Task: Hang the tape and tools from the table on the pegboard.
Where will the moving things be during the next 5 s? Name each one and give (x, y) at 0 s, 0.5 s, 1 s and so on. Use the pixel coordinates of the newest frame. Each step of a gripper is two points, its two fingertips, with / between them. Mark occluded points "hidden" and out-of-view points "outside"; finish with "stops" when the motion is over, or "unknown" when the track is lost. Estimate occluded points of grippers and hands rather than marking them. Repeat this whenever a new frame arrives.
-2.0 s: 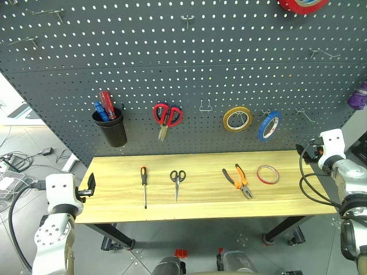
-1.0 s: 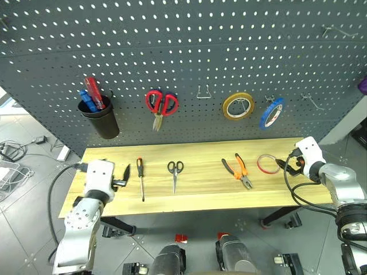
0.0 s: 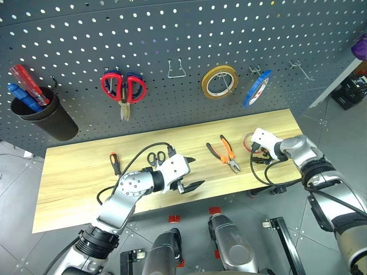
thin red tape roll: (254, 143) (264, 140) (294, 116) (295, 75) (271, 70) (272, 72) (278, 73) (276, 73) (275, 74) (277, 74) (285, 76)
orange and black pliers: (225, 154) (225, 154) (221, 152) (212, 149) (211, 149) (211, 148) (214, 149) (214, 149) (214, 149) (212, 146) (191, 89)
small black scissors: (157, 164) (156, 164) (152, 165) (143, 169) (141, 170) (142, 169) (146, 168) (146, 167) (146, 167) (146, 167) (150, 166)
orange and black screwdriver: (118, 171) (117, 172) (113, 174) (104, 181) (102, 183) (103, 183) (106, 180) (106, 180) (106, 180) (106, 180) (110, 177)
left gripper: (205, 181)/(196, 160) (212, 176)/(202, 154) (230, 150)/(215, 129) (235, 137)/(219, 115) (222, 138)/(207, 118) (173, 159)/(158, 143) (164, 161)/(148, 146) (164, 161)/(148, 147) (165, 162)/(149, 148) (161, 164)/(143, 152) (161, 148)/(141, 136)
right gripper: (251, 159)/(261, 144) (261, 151)/(265, 146) (281, 128)/(286, 125) (279, 87)/(287, 84) (257, 86)/(275, 79) (227, 146)/(247, 137) (208, 149)/(221, 140) (204, 150)/(215, 142) (206, 150)/(214, 144) (206, 148)/(213, 144) (187, 99)/(195, 95)

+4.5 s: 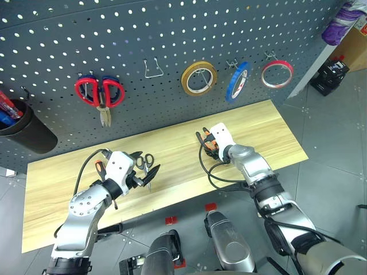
thin red tape roll: (277, 74) (285, 76) (294, 79) (298, 81) (302, 83) (304, 84) (301, 83) (303, 84) (303, 85) (301, 85) (300, 84)
orange and black pliers: (212, 146) (191, 89) (171, 32) (173, 46) (180, 51) (185, 55) (182, 55) (184, 56) (186, 58) (184, 57) (182, 57)
small black scissors: (146, 167) (150, 166) (154, 164) (158, 162) (160, 162) (161, 162) (159, 161) (161, 161) (162, 162) (158, 156) (153, 151)
orange and black screwdriver: (106, 180) (110, 177) (115, 174) (120, 171) (122, 170) (122, 169) (120, 167) (122, 166) (124, 166) (122, 167) (120, 168)
left gripper: (161, 164)/(143, 152) (161, 148)/(141, 136) (161, 132)/(139, 120) (161, 133)/(138, 121) (161, 144)/(138, 136) (165, 160)/(142, 155) (171, 163)/(149, 161) (171, 163)/(151, 162) (163, 162)/(159, 162) (158, 158)/(154, 158) (153, 155)/(150, 155)
right gripper: (206, 148)/(213, 144) (187, 99)/(195, 95) (168, 49)/(176, 46) (171, 73)/(181, 70) (174, 98)/(190, 93) (175, 137)/(196, 123) (180, 161)/(192, 140) (185, 161)/(197, 141) (187, 166)/(198, 146) (189, 163)/(197, 138) (191, 160)/(197, 131)

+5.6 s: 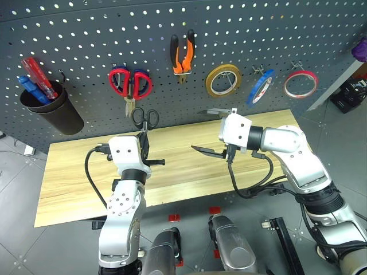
orange and black pliers: (182, 57) (183, 57) (183, 57) (183, 57) (183, 56) (184, 55) (183, 53) (181, 51) stops
small black scissors: (145, 127) (134, 103) (127, 100) (128, 97) (129, 94) (129, 92) (128, 91) (125, 90) (125, 90) stops
orange and black screwdriver: hidden hidden hidden hidden hidden (121, 168) (119, 168) (115, 168) (96, 136) (60, 81) (5, 45)
left gripper: (146, 131)/(142, 132) (135, 109)/(131, 109) (128, 108)/(123, 108) (126, 123)/(117, 122) (125, 141)/(109, 141) (122, 159)/(101, 157) (119, 161)/(106, 160) (117, 163)/(112, 163) (101, 134)/(93, 133) (69, 81)/(56, 79) (14, 32)/(4, 33)
right gripper: (191, 146)/(198, 113) (186, 136)/(194, 103) (185, 134)/(194, 101) (181, 143)/(190, 111) (176, 154)/(183, 123) (167, 161)/(175, 131) (164, 159)/(171, 130) (165, 158)/(172, 129) (161, 138)/(172, 108) (151, 110)/(167, 79) (142, 94)/(163, 62)

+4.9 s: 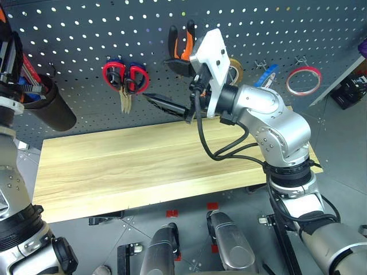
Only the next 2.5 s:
thin red tape roll: (303, 81) (299, 80) (299, 81) (300, 85) (304, 102) (305, 115)
orange and black pliers: (181, 49) (177, 49) (178, 50) (182, 54) (196, 70) (206, 85)
small black scissors: (123, 88) (120, 88) (121, 89) (125, 91) (144, 100) (158, 109)
orange and black screwdriver: (6, 43) (5, 52) (17, 71) (45, 85) (81, 90) (108, 96)
left gripper: (17, 33)/(5, 33) (2, 26)/(0, 36) (4, 44)/(0, 51) (13, 64)/(6, 73) (61, 119)/(34, 128) (95, 155)/(60, 160)
right gripper: (142, 94)/(163, 62) (142, 95)/(161, 63) (133, 96)/(151, 63) (136, 103)/(154, 71) (179, 133)/(198, 113) (216, 150)/(236, 140)

